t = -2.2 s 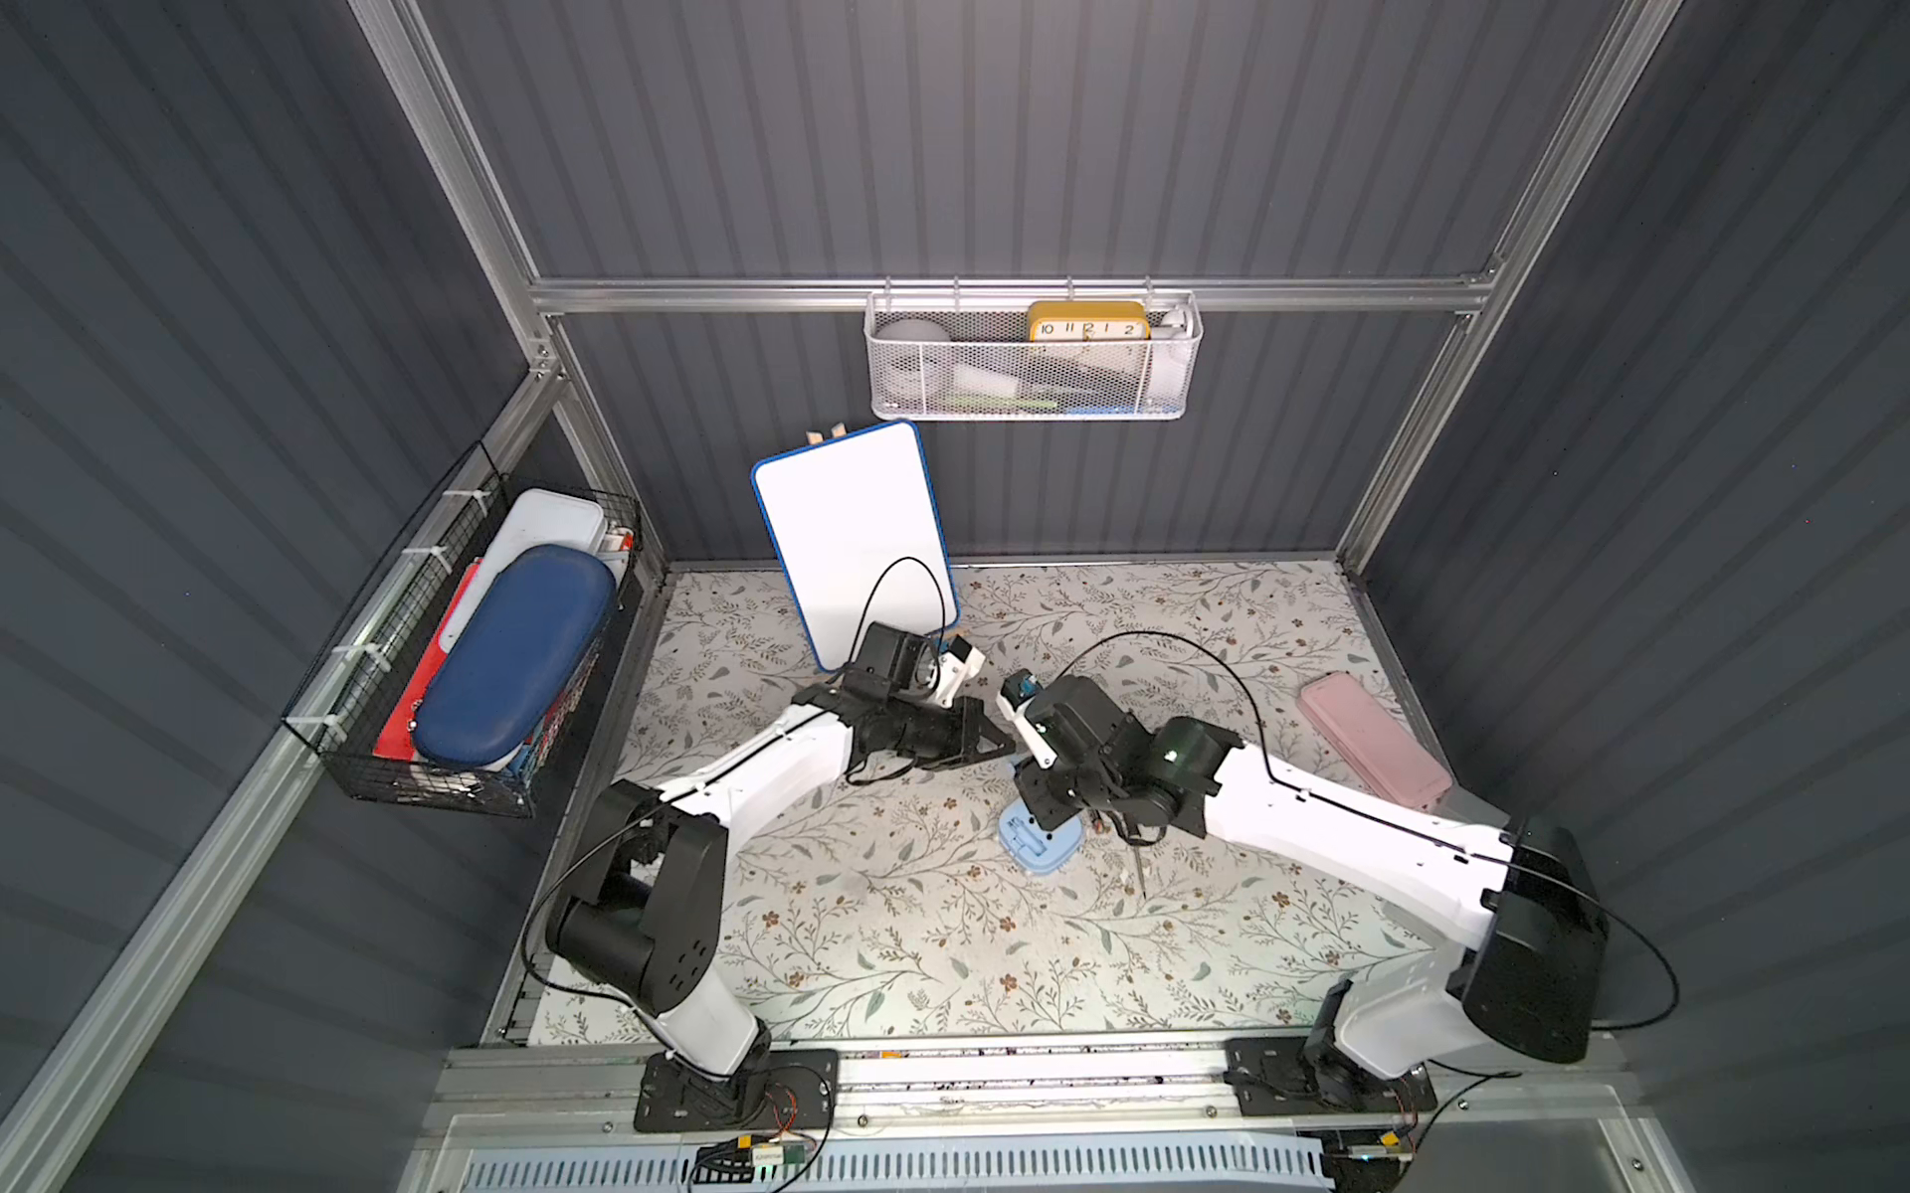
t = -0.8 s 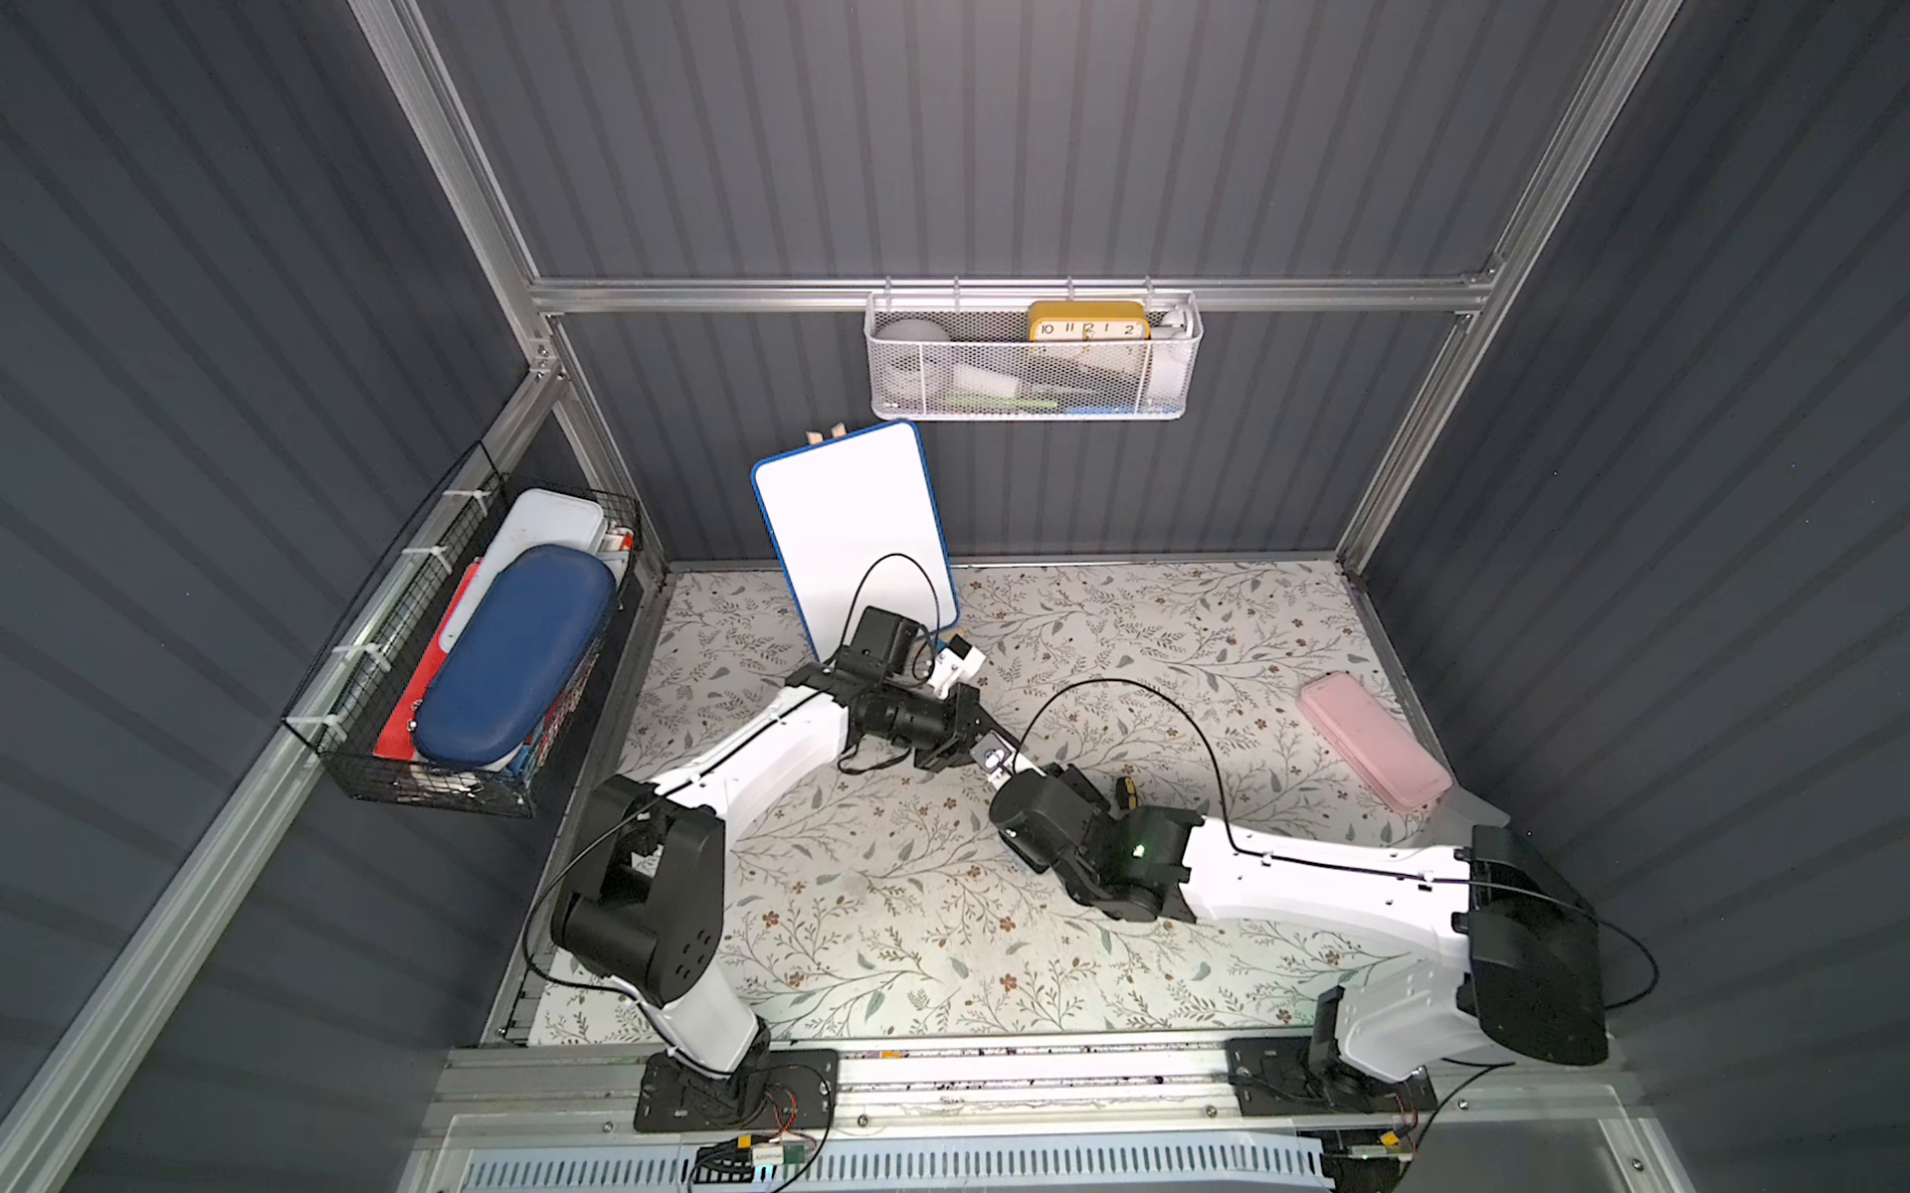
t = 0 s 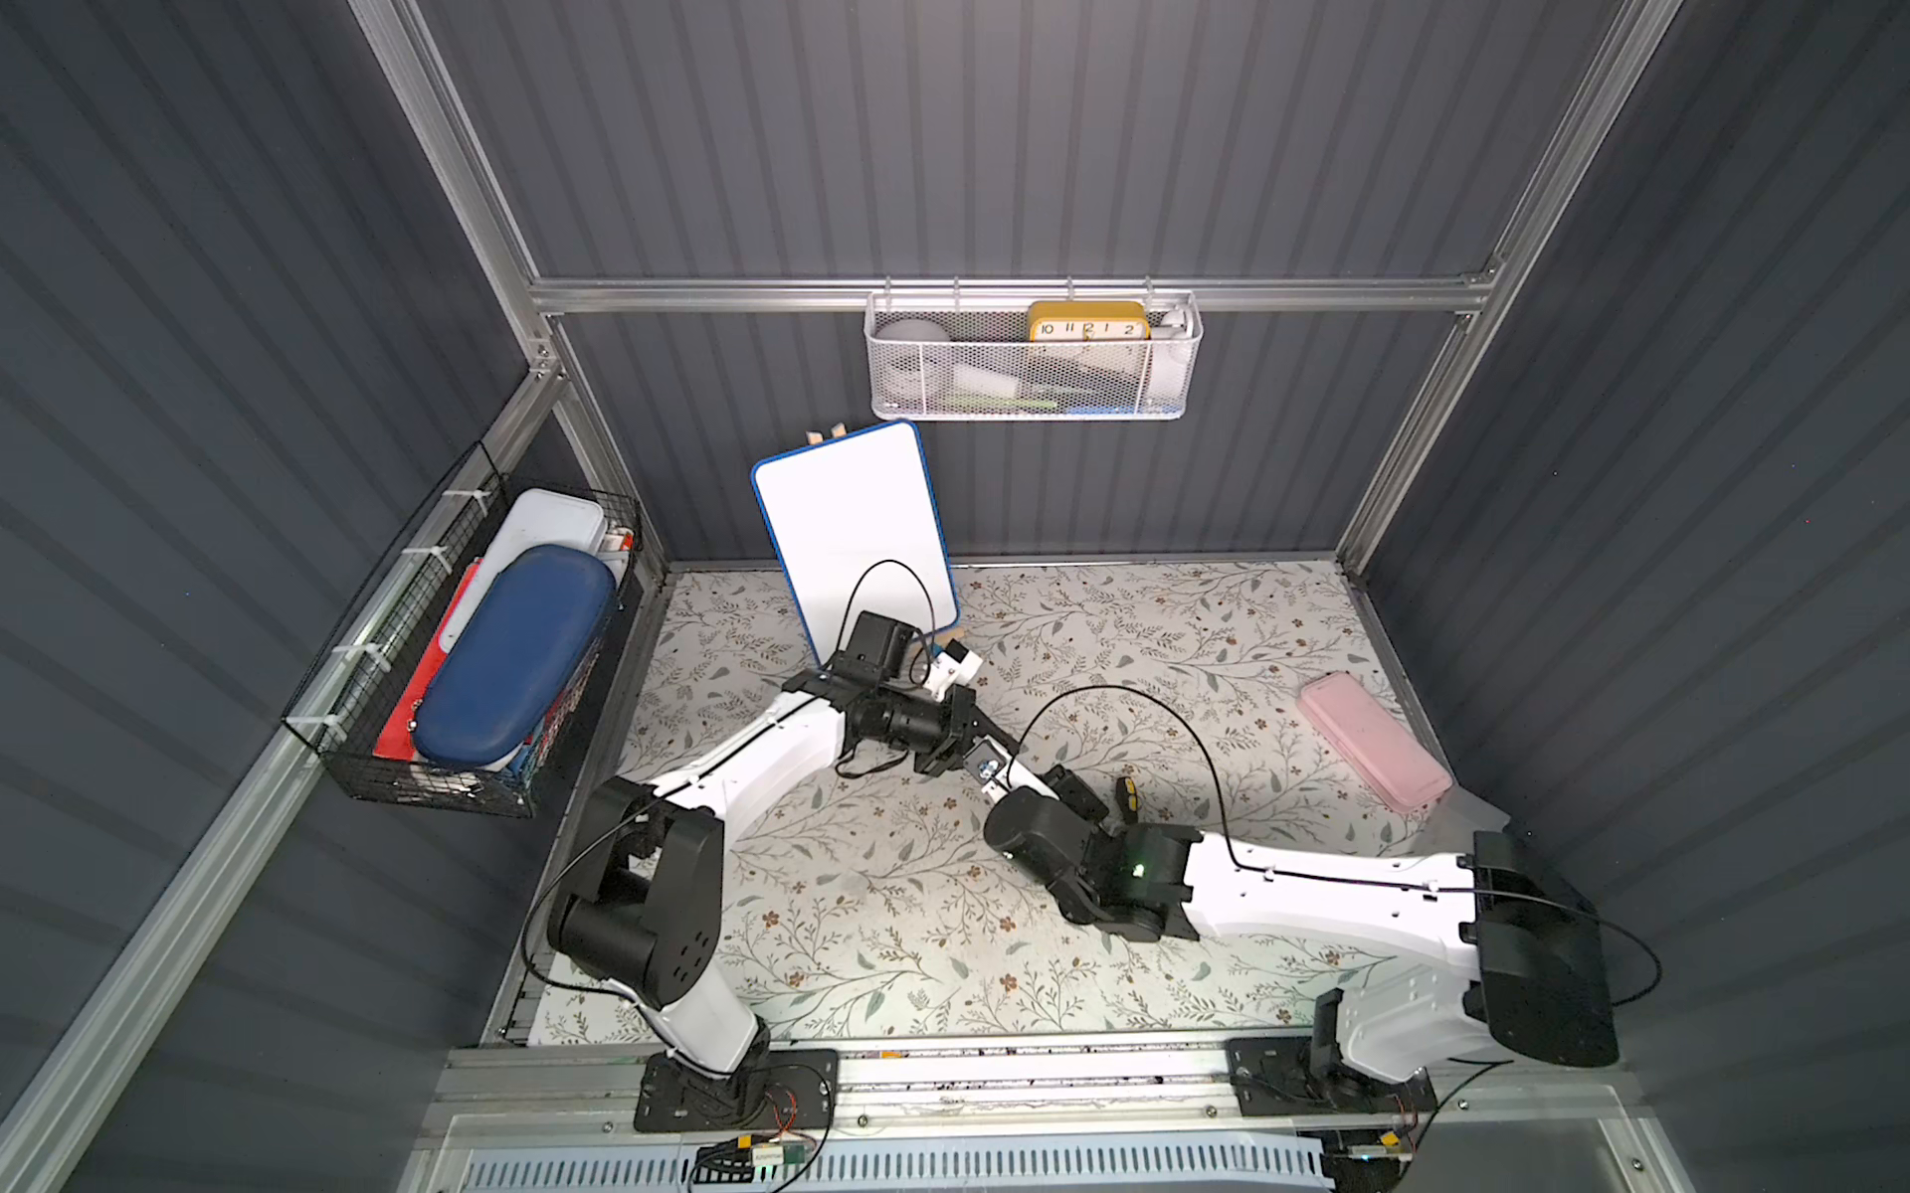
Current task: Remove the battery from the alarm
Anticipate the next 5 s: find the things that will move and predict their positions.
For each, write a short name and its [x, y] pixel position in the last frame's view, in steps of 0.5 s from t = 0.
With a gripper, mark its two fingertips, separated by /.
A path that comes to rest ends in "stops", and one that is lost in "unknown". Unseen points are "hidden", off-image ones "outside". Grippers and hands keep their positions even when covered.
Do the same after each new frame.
small light blue battery cover: hidden hidden hidden [1056, 767] [1060, 788] [1063, 810] [1065, 823] [1063, 823] [1061, 822] [1068, 806] [1075, 792]
robot's left gripper: [1014, 752]/[1014, 752] [1006, 757]/[1019, 746] [985, 749]/[1006, 732] stops
robot's right gripper: [1024, 777]/[1025, 775] [1022, 775]/[1022, 775] [1030, 789]/[1031, 788] [1065, 781]/[1065, 781] [1052, 832]/[1052, 832] [1066, 825]/[1066, 825] [1065, 826]/[1066, 826] [1067, 830]/[1072, 831] [1059, 826]/[1071, 828] [1078, 822]/[1091, 823] [1071, 810]/[1081, 808]

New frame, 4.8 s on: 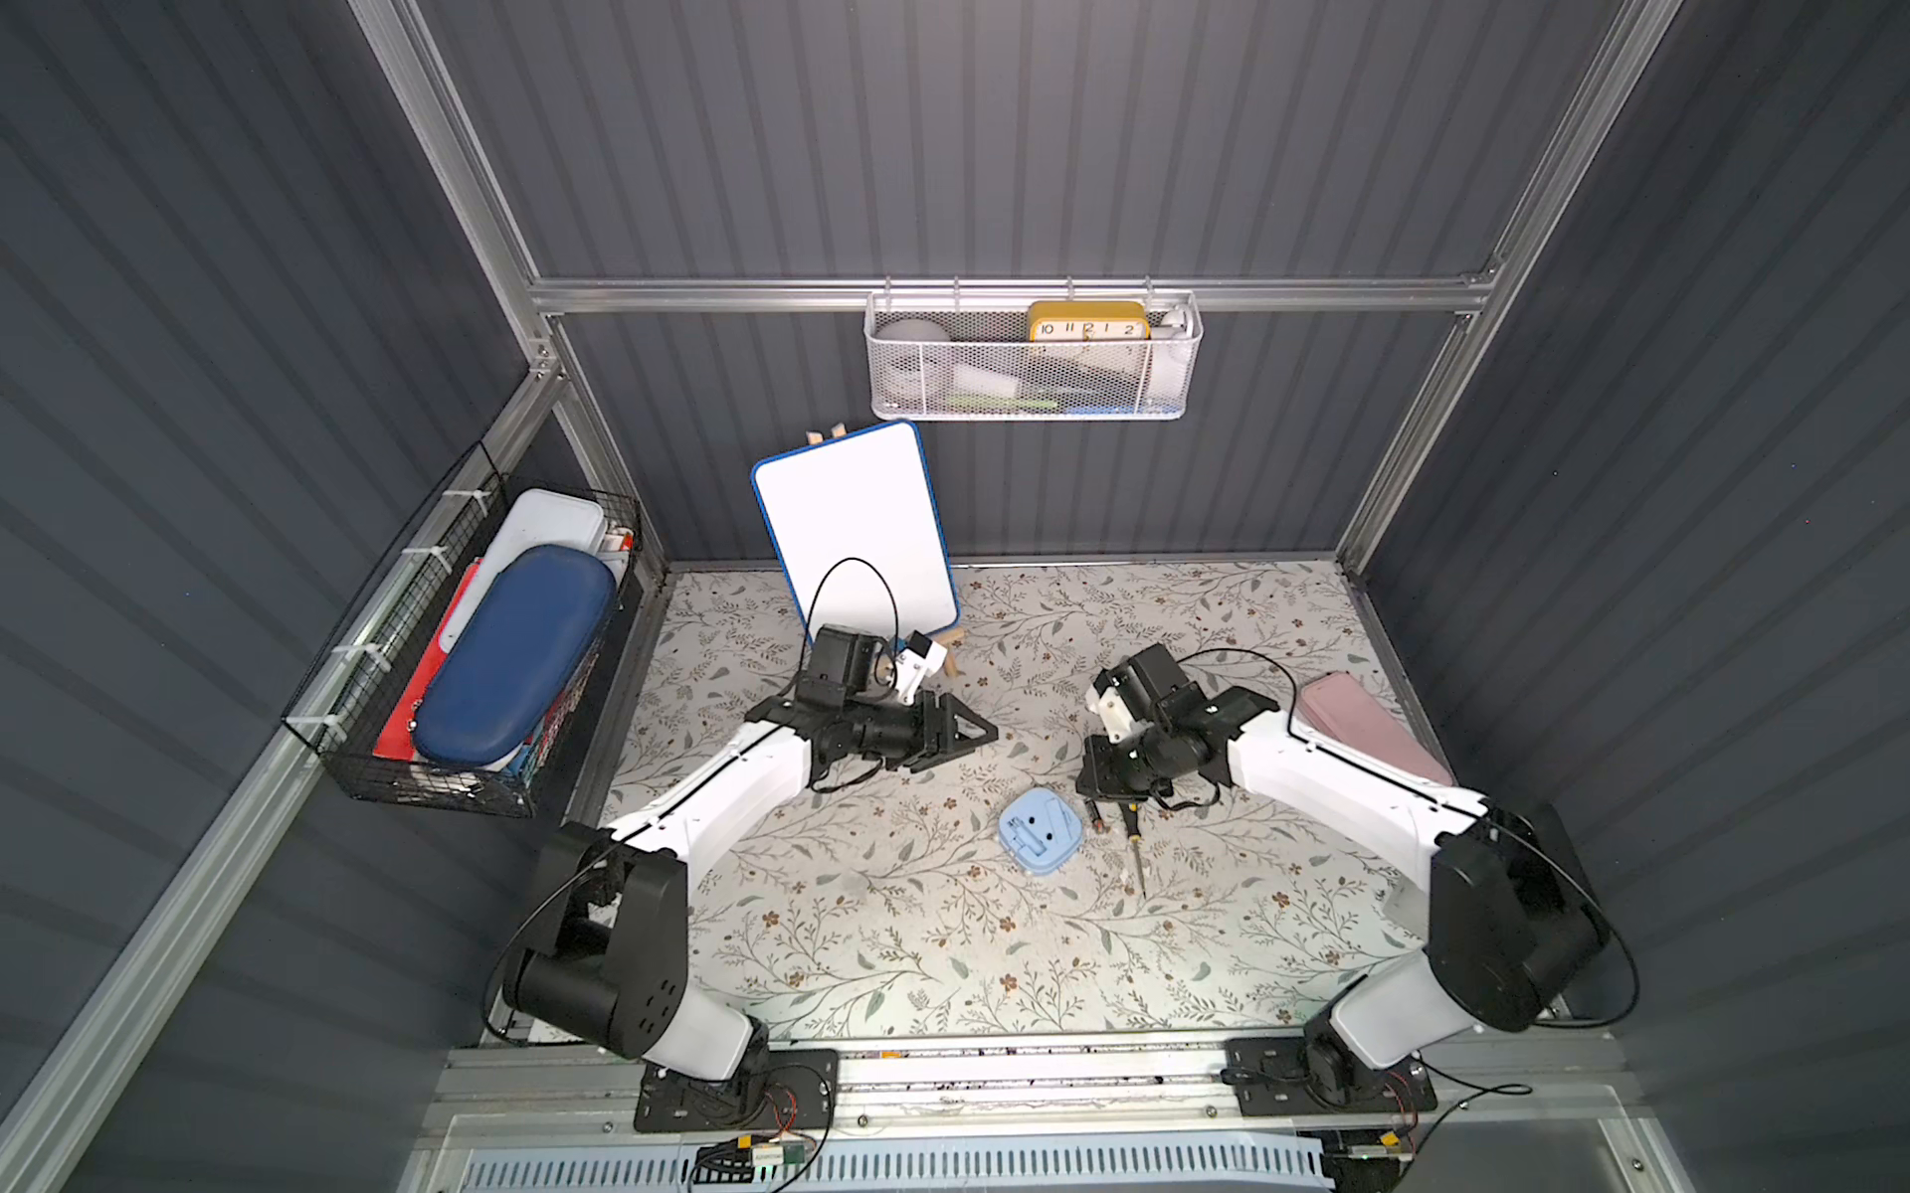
small light blue battery cover: [1080, 784] [1068, 804] [1061, 809] [1058, 808] [1056, 808] [1056, 808] [1059, 808] [1062, 806] [1078, 815] [1113, 833] [1160, 837]
robot's left gripper: [973, 745]/[993, 736] [971, 752]/[992, 744] [971, 753]/[992, 745] [972, 754]/[992, 747] [972, 755]/[992, 747] [973, 753]/[992, 746] [974, 757]/[994, 749] [976, 759]/[995, 751] [981, 759]/[997, 752] [1049, 720]/[1049, 720] [1083, 813]/[1083, 813]
robot's right gripper: [1077, 788]/[1085, 788] [1063, 828]/[1075, 825] [1058, 820]/[1071, 817] [1059, 819]/[1070, 817] [1061, 817]/[1067, 816] [1061, 816]/[1065, 815] [1062, 814]/[1065, 814] [1064, 812]/[1066, 812] [1075, 808]/[1076, 807] [1120, 844]/[1121, 844] [1174, 830]/[1174, 830]

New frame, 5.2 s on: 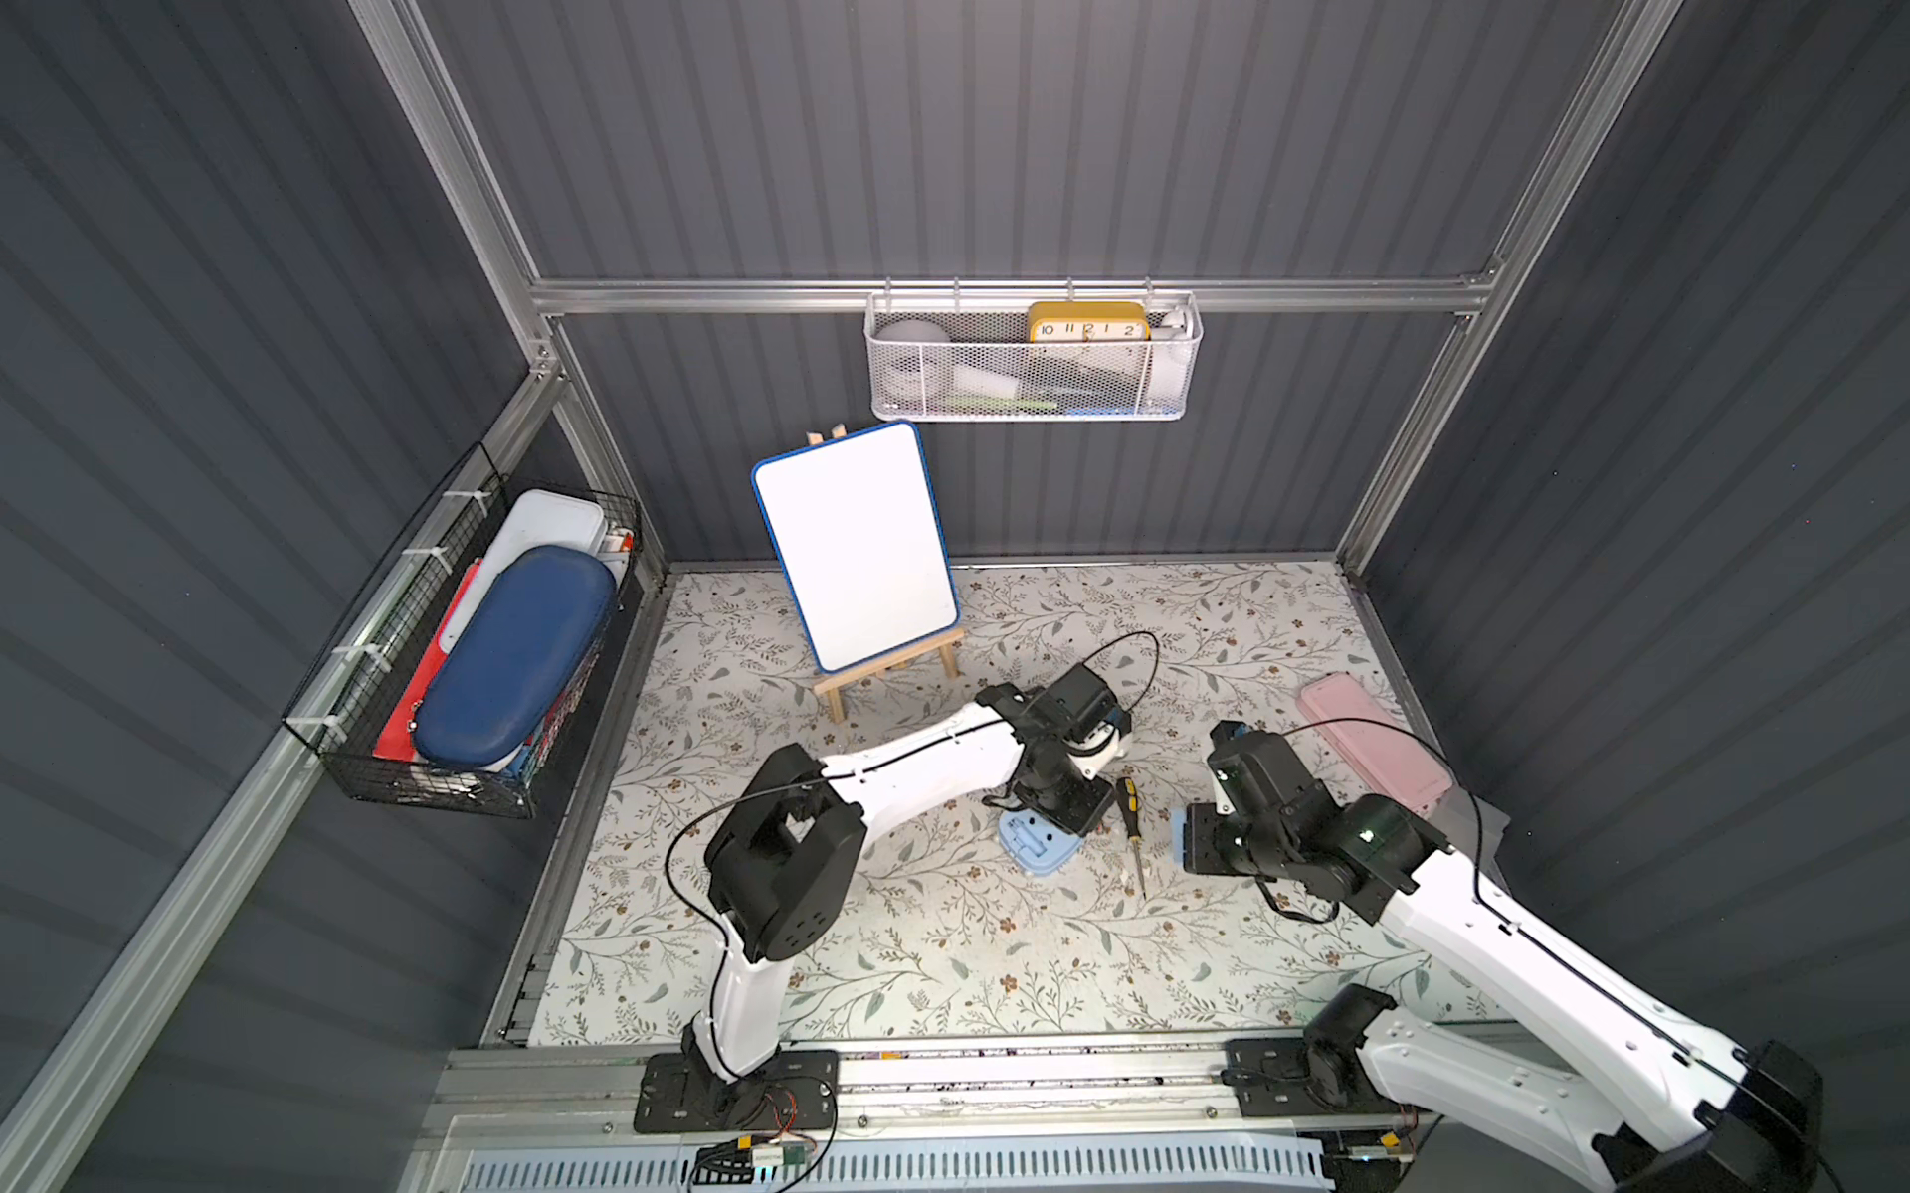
light blue alarm clock: [1038, 832] [1035, 830] [1032, 828] [1024, 825] [996, 819] [992, 838] [1003, 873] [1017, 903] [1045, 913] [1056, 916] [1074, 916]
small light blue battery cover: [1179, 835] [1194, 835] [1209, 835] [1221, 835] [1221, 835] [1215, 835] [1205, 835] [1185, 843] [1125, 880] [1110, 901] [1104, 901]
robot's left gripper: [1093, 822]/[1093, 822] [1092, 843]/[1092, 843] [1086, 846]/[1086, 846] [1074, 813]/[1074, 813] [997, 768]/[997, 768] [974, 775]/[974, 775] [957, 812]/[957, 812] [982, 876]/[982, 876] [1000, 897]/[1000, 897] [1010, 908]/[1010, 908] [1025, 919]/[1025, 919]
robot's right gripper: [1187, 833]/[1187, 833] [1213, 837]/[1213, 837] [1221, 841]/[1222, 841] [1228, 838]/[1228, 838] [1228, 838]/[1228, 838] [1225, 837]/[1225, 837] [1223, 835]/[1224, 835] [1197, 828]/[1197, 828] [1136, 875]/[1136, 875] [1121, 901]/[1121, 901] [1118, 902]/[1118, 902]

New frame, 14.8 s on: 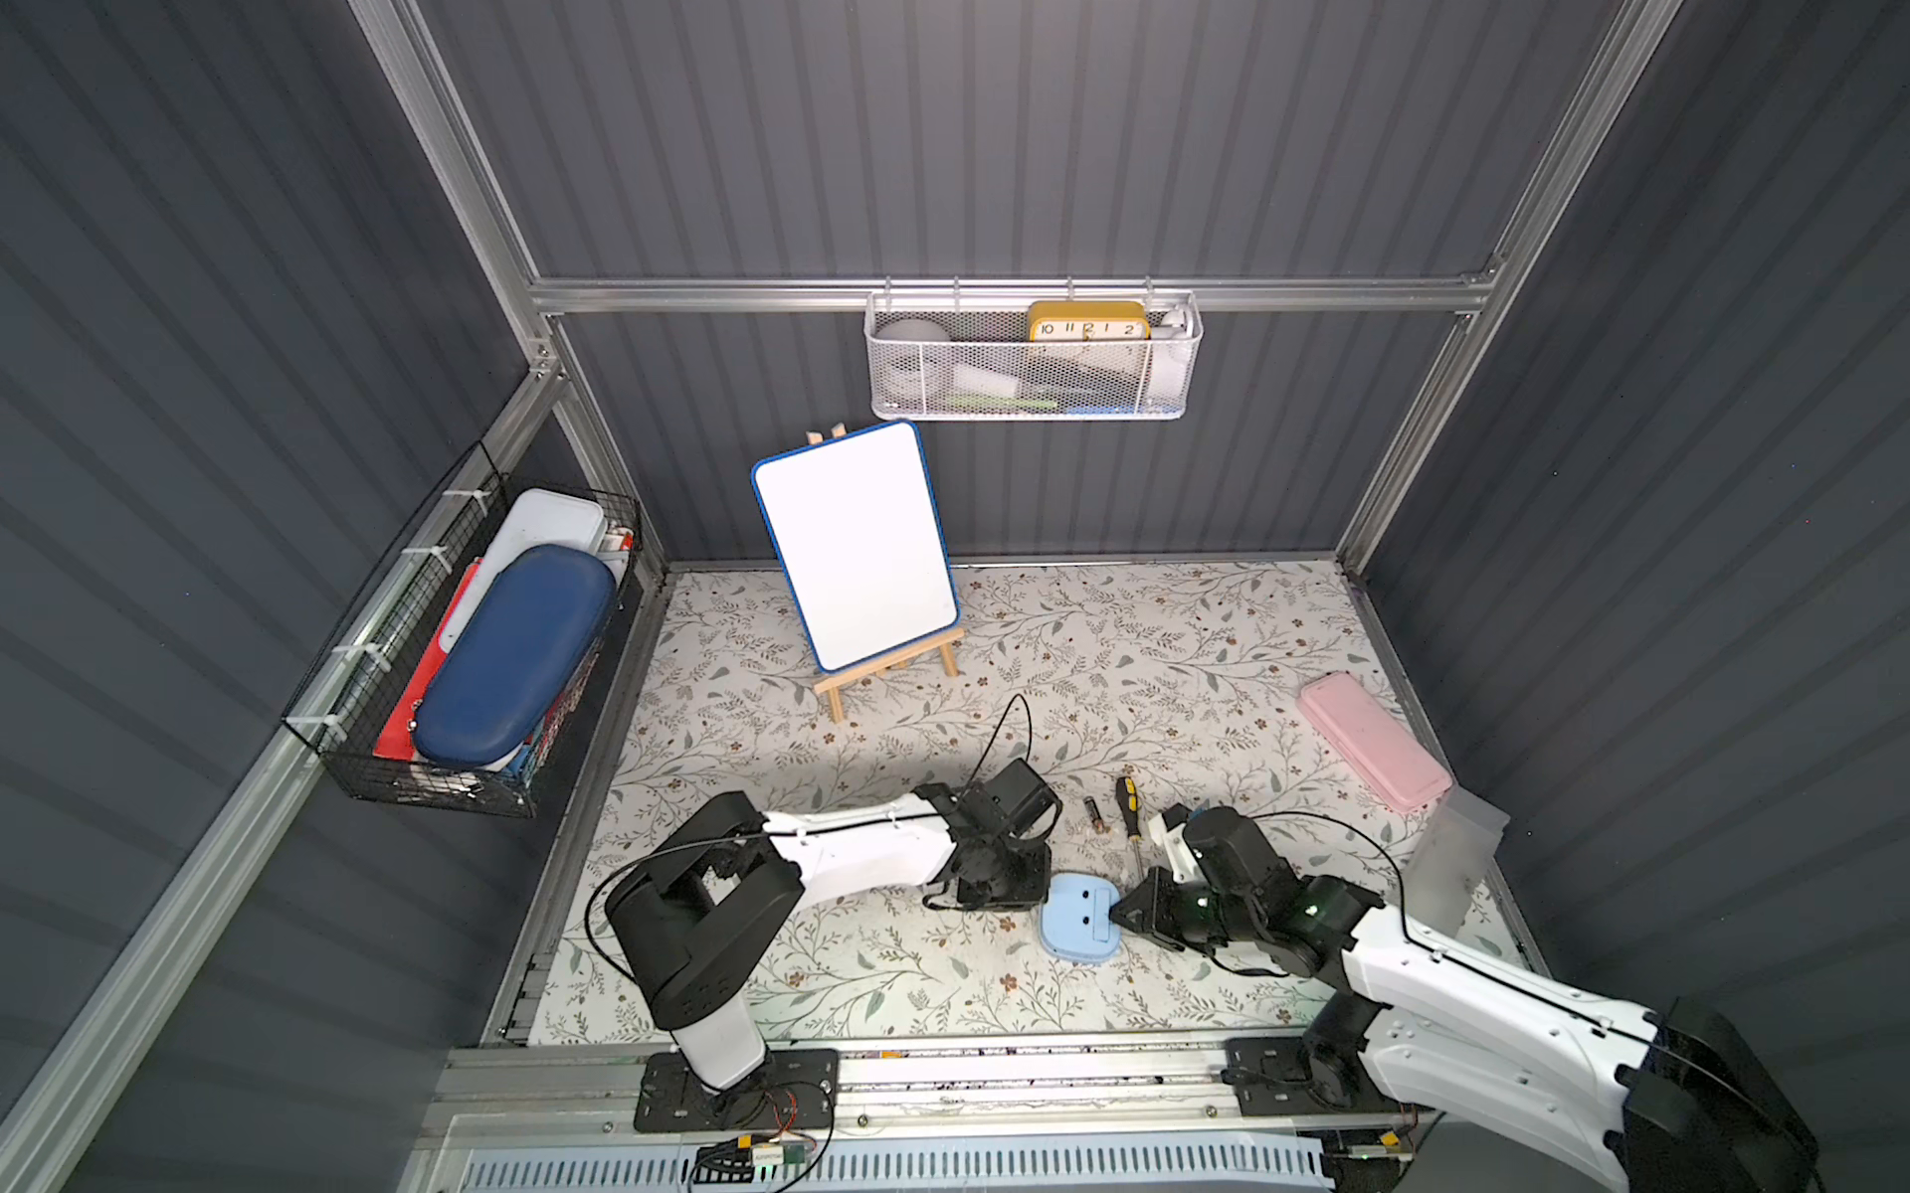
robot's left gripper: [1035, 896]/[1035, 896] [1035, 896]/[1035, 896] [1035, 896]/[1035, 896] [1037, 895]/[1037, 895] [1037, 895]/[1037, 895] [1038, 893]/[1038, 893] [1038, 891]/[1038, 891] [1020, 930]/[1020, 930] [1051, 982]/[1051, 982] [1048, 942]/[1048, 942] [1030, 879]/[1030, 879]
robot's right gripper: [1113, 914]/[1114, 914] [1113, 915]/[1113, 916] [1106, 912]/[1115, 915] [1114, 913]/[1128, 918] [1109, 911]/[1129, 917] [1112, 912]/[1132, 917] [1114, 876]/[1134, 881] [1134, 867]/[1135, 867] [1092, 859]/[1096, 859] [1099, 876]/[1104, 876] [1094, 866]/[1140, 862]

